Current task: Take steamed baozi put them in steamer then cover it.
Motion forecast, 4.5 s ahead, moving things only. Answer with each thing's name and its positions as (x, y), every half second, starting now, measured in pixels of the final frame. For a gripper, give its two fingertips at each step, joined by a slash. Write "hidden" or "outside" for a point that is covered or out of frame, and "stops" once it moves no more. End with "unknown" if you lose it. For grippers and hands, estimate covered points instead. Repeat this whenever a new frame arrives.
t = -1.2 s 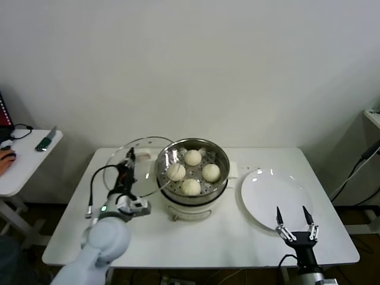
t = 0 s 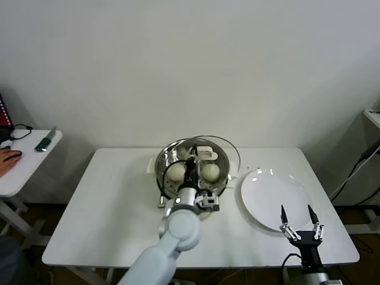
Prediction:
glass lid with white handle: (202, 164) (196, 166) (192, 166) stops
robot's left gripper: (195, 145)/(196, 146) (189, 147)/(189, 148) (187, 147)/(187, 149) (188, 148)/(188, 150) (188, 148)/(188, 150) (187, 145)/(188, 153) (185, 142)/(189, 159) (167, 140)/(178, 157) (122, 151)/(146, 162) (106, 190)/(131, 193)
robot's right gripper: (308, 206)/(282, 205) (309, 207)/(282, 207) (309, 207)/(282, 207) (309, 208)/(282, 207) (309, 207)/(282, 207) (307, 207)/(280, 207) (301, 207)/(275, 207) (300, 209)/(274, 208) (302, 213)/(277, 211) (300, 216)/(275, 215)

